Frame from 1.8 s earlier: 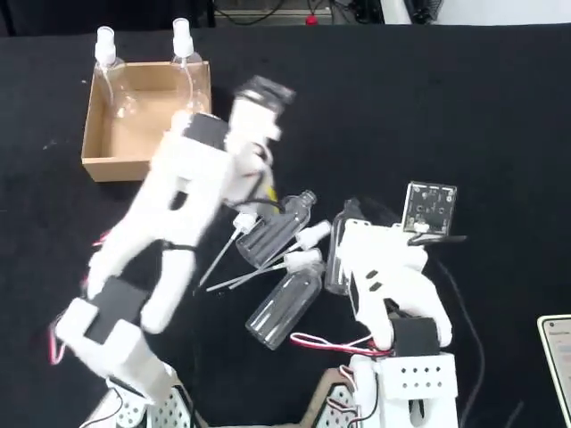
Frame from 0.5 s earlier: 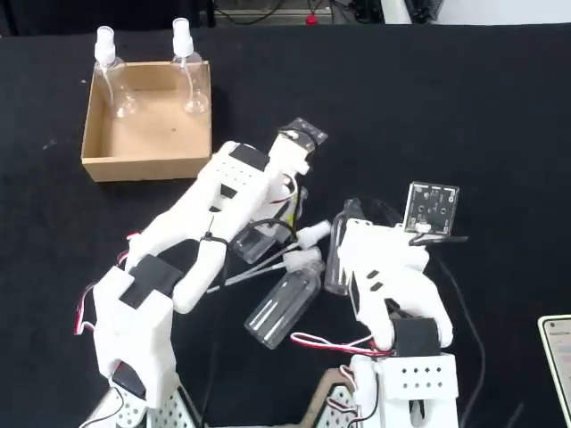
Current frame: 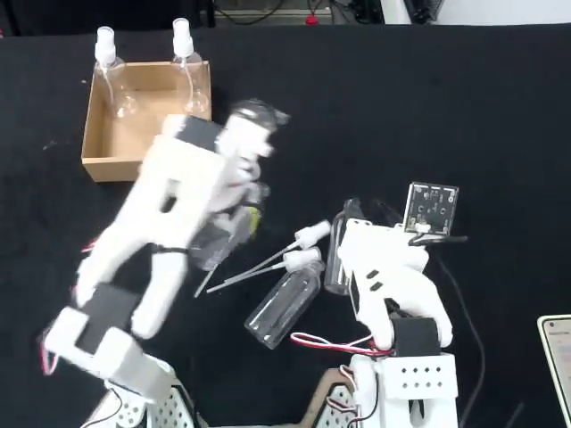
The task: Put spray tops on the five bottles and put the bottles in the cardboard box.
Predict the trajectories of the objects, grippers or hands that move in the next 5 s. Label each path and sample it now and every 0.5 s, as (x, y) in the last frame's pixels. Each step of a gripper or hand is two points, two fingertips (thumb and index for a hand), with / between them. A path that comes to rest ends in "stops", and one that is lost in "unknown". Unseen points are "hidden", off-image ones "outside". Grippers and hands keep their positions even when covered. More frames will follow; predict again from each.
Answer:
clear plastic bottle: (227, 231) (160, 260) (153, 281) (154, 281) (154, 279) (153, 276) (157, 264) (131, 264) stops
left gripper: (219, 212)/(253, 236) (149, 251)/(185, 269) (143, 266)/(181, 284) (145, 251)/(195, 268) (146, 251)/(193, 267) (146, 251)/(187, 265) (141, 232)/(186, 231) (110, 236)/(155, 224) (106, 237)/(150, 223) stops
right gripper: (350, 199)/(359, 198) (333, 201)/(347, 200) (331, 202)/(346, 200) (331, 202)/(346, 200) (323, 204)/(339, 201) (310, 209)/(327, 204) (279, 218)/(295, 211) (236, 225)/(255, 207) (223, 231)/(255, 215) (225, 232)/(259, 226) (227, 223)/(250, 228)

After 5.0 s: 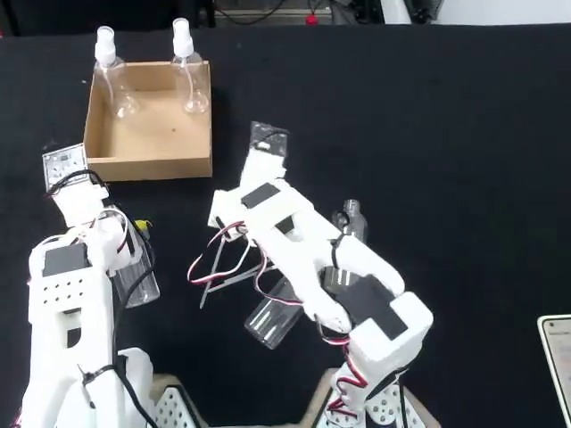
clear plastic bottle: (128, 264) (127, 264) (124, 264) (121, 256) (138, 241) (173, 240) (206, 247) stops
white spray top with tube: (225, 239) (237, 246) (246, 251) (244, 237) (251, 190) (278, 140) (296, 102) (249, 98) (240, 107) (237, 118) (221, 153)
white spray top with tube: (281, 267) (281, 266) (280, 265) (294, 256) (289, 262) (280, 268) stops
white spray top with curved tube: (294, 247) (294, 247) (294, 247) (298, 244) (290, 242) (282, 242) stops
left gripper: (106, 237)/(150, 223) (105, 237)/(149, 223) (102, 237)/(146, 223) (95, 229)/(140, 218) (111, 210)/(163, 210) (151, 205)/(205, 217) (188, 210)/(240, 230) stops
right gripper: (227, 223)/(250, 228) (232, 230)/(253, 231) (236, 235)/(254, 232) (231, 215)/(251, 211) (235, 168)/(260, 163) (262, 123)/(294, 115) (279, 87)/(319, 77) (232, 82)/(271, 71) (225, 89)/(259, 78) (221, 102)/(255, 90) (205, 139)/(235, 126)

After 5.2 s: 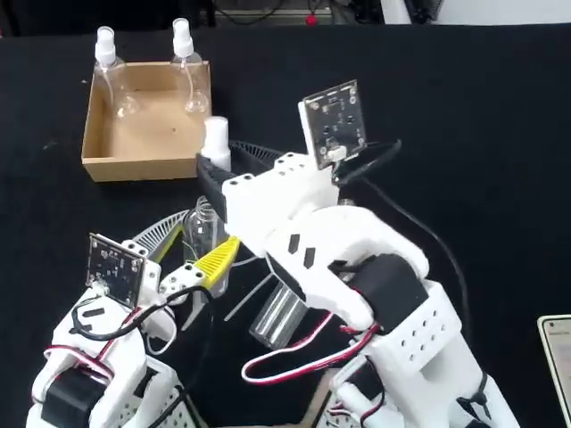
clear plastic bottle: (206, 247) (208, 248) (209, 250) (209, 252) (203, 246) (175, 219) (130, 159) (132, 103) (145, 94) stops
white spray top with tube: (215, 168) (211, 194) (209, 213) (210, 216) (203, 211) (169, 185) (114, 119) (124, 70) (138, 62) stops
left gripper: (189, 210)/(242, 232) (190, 211)/(242, 232) (191, 213)/(243, 233) (192, 212)/(243, 233) (185, 208)/(236, 227) (150, 188)/(204, 195) (95, 129)/(152, 124) (106, 78)/(157, 74) (122, 70)/(167, 69) (124, 65)/(167, 62) (125, 66)/(168, 64)
right gripper: (198, 153)/(227, 141) (193, 182)/(222, 164) (192, 203)/(221, 182) (197, 211)/(230, 187) (218, 220)/(260, 183) (257, 213)/(293, 182) (274, 218)/(289, 214) (275, 224)/(288, 218) stops

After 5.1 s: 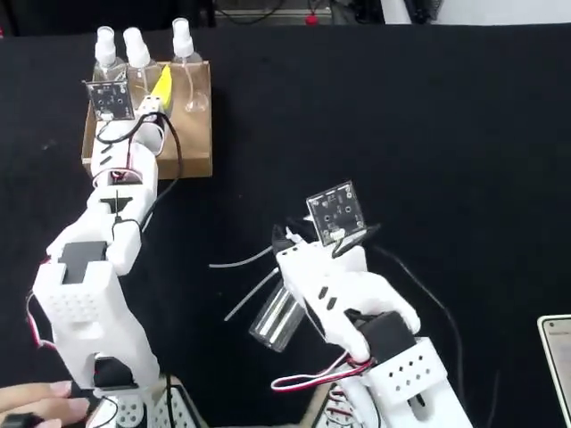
human hand: (87, 426)/(60, 423) (91, 426)/(69, 399) (96, 423)/(67, 390) (99, 412)/(70, 376) (103, 407)/(75, 371) (102, 407)/(73, 369) (101, 413)/(77, 373) (101, 419)/(81, 377) (108, 418)/(84, 374) (113, 418)/(90, 373) (114, 421)/(94, 373)

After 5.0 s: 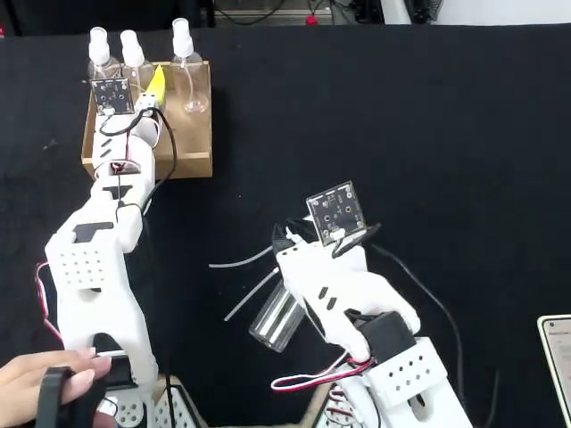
left gripper: (120, 68)/(160, 65) (120, 69)/(160, 66) (120, 70)/(161, 66) (125, 77)/(166, 74) stops
human hand: (114, 421)/(94, 373) (115, 421)/(91, 371) (110, 421)/(82, 372) (107, 421)/(79, 373) (100, 425)/(73, 378) (100, 426)/(76, 377) (102, 426)/(80, 376) stops

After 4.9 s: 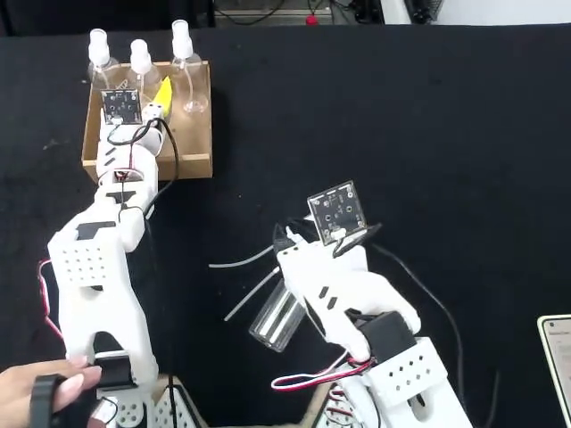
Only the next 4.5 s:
left gripper: (127, 79)/(168, 76) (126, 79)/(167, 76) (126, 79)/(167, 76) (126, 79)/(167, 76) (126, 79)/(168, 77) (126, 80)/(168, 77) (125, 80)/(172, 77) (125, 80)/(177, 78) (124, 82)/(178, 80) (124, 84)/(178, 82)
human hand: (105, 424)/(83, 377) (107, 424)/(85, 376) (107, 424)/(84, 375) (108, 424)/(85, 376) (109, 424)/(86, 376) (109, 424)/(85, 377) (106, 425)/(81, 378) (102, 426)/(75, 381) (93, 426)/(68, 389) (85, 426)/(59, 396)

